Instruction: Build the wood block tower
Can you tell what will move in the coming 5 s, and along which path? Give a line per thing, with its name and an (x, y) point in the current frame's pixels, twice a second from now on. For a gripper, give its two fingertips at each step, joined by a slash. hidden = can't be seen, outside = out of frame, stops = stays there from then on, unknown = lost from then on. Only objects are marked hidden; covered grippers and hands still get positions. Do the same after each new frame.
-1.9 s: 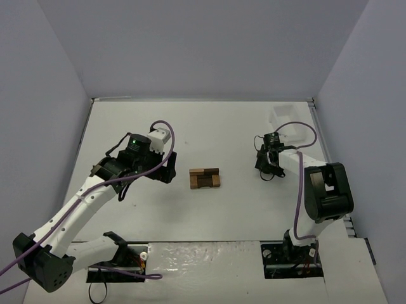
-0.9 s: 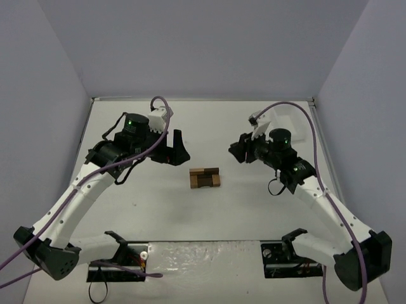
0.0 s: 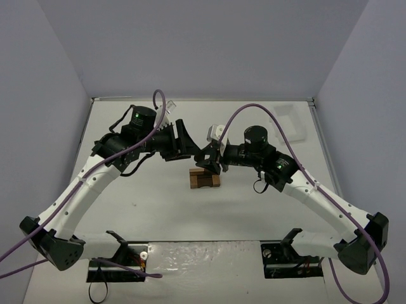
small dark wood block: (199, 158) (200, 158) hidden hidden (146, 201) (153, 200) (154, 199) hidden hidden hidden hidden
robot's left gripper: (191, 156)/(201, 153) (200, 159)/(203, 158) (170, 168)/(175, 168) (142, 192)/(146, 192) (143, 197)/(147, 197) (148, 194)/(159, 192) (149, 191)/(163, 187) (144, 201)/(158, 198) (150, 200)/(157, 199) (157, 192)/(164, 191) (178, 175)/(184, 174)
robot's right gripper: (196, 163)/(198, 153) (196, 164)/(198, 154) (200, 168)/(212, 144) (222, 164)/(244, 148) (233, 171)/(256, 155) (235, 176)/(257, 160) (236, 179)/(257, 162) (235, 181)/(255, 163) (234, 181)/(255, 164) (236, 179)/(257, 162) (244, 171)/(268, 159)

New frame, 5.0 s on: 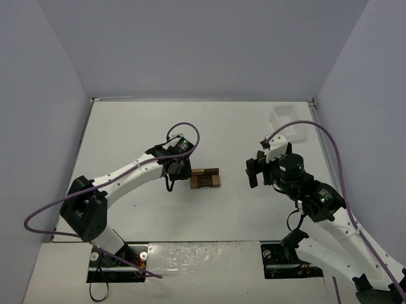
robot's left gripper: (181, 177)/(187, 176) (188, 180)/(194, 179) (189, 181)/(195, 180) stops

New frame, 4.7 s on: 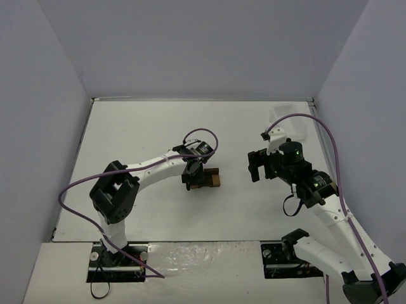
small dark wood block: hidden hidden hidden hidden hidden hidden hidden (234, 140) (206, 141) hidden hidden
robot's left gripper: (190, 181)/(197, 181) (188, 182)/(199, 181) (186, 172)/(197, 170) (155, 169)/(167, 166) (149, 177)/(160, 175) (150, 179)/(161, 177) (151, 180)/(162, 178) (168, 157)/(177, 154) (188, 136)/(195, 134) (199, 141)/(206, 140) (202, 144)/(205, 144)
robot's right gripper: (249, 167)/(273, 158) (249, 167)/(273, 158) (246, 163)/(270, 156) (252, 153)/(272, 155) (255, 154)/(269, 157) (255, 156)/(264, 158) (257, 156)/(263, 157) (231, 139)/(237, 136) (202, 148)/(206, 143) stops

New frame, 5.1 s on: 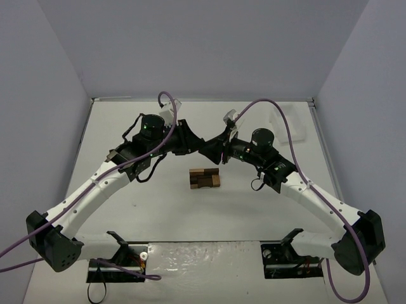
small dark wood block: hidden hidden (160, 208) (164, 208) (171, 206) (171, 205) (171, 205) hidden hidden hidden hidden
robot's left gripper: (202, 144)/(204, 144) (166, 171)/(170, 171) (154, 201)/(158, 201) (160, 205)/(164, 206) (166, 203)/(176, 203) (163, 189)/(176, 188) (113, 173)/(136, 165) (98, 182)/(126, 176) (98, 186)/(126, 182) stops
robot's right gripper: (200, 149)/(204, 143) (206, 163)/(220, 150) (220, 171)/(236, 158) (226, 178)/(243, 164) (228, 181)/(245, 166) (226, 181)/(243, 167) (187, 195)/(206, 181) (160, 210)/(176, 201) (165, 206)/(177, 201) (166, 205)/(174, 202) (167, 205)/(174, 202)

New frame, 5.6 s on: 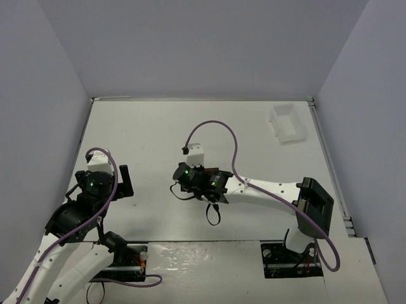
robot's right gripper: (184, 180)/(191, 179) (210, 174)/(216, 174) (214, 177)/(220, 176) (214, 175)/(220, 175) (214, 175)/(221, 174) (214, 176)/(220, 175) (214, 176)/(220, 175) (213, 176)/(220, 175) (213, 176)/(220, 176) (208, 173)/(223, 171) (222, 141)/(247, 142)

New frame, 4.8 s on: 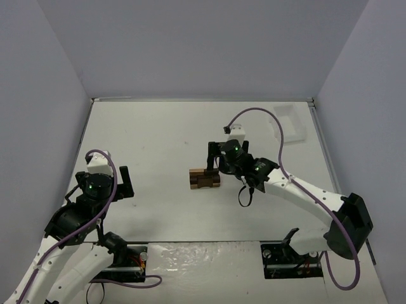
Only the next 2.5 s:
robot's right gripper: (209, 159)/(231, 158) (257, 125)/(283, 128) (276, 135)/(304, 139) (283, 145)/(311, 150) (281, 148)/(309, 153) (281, 149)/(309, 154)

